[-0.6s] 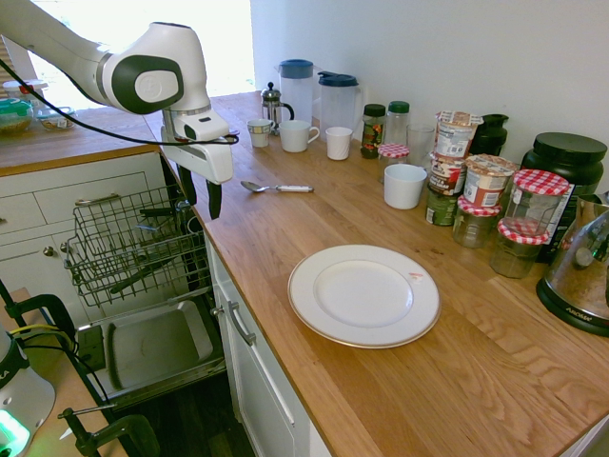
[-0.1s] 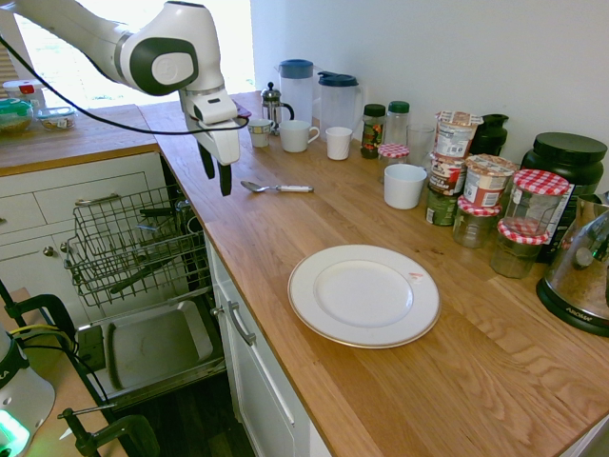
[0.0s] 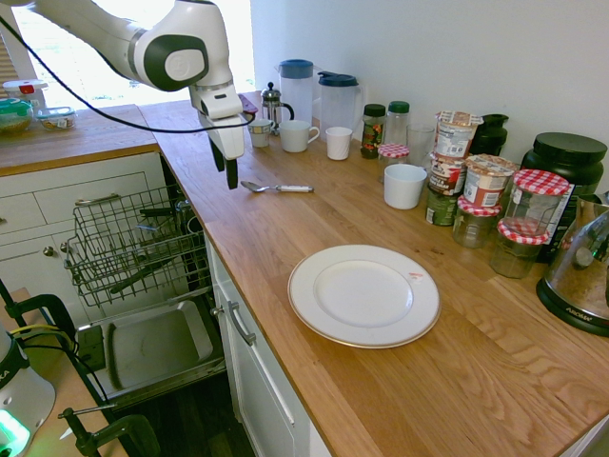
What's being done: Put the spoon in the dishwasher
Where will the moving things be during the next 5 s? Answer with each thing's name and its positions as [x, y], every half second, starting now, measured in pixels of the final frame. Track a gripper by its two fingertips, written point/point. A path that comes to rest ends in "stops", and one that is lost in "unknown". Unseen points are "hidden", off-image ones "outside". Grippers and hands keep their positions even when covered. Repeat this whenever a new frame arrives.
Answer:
metal spoon with white handle: [276, 188] [276, 188] [276, 188] [276, 188] [276, 188] [276, 187] [276, 186] [267, 181] [194, 153] [132, 183] [126, 229]
gripper: [237, 184]/[227, 169] [271, 183]/[274, 167] [269, 189]/[276, 175] [272, 192]/[278, 179] [271, 193]/[277, 181] [273, 192]/[278, 182] [275, 189]/[277, 184] [267, 178]/[267, 177] [190, 149]/[190, 149] [128, 186]/[128, 185] [126, 233]/[126, 233]

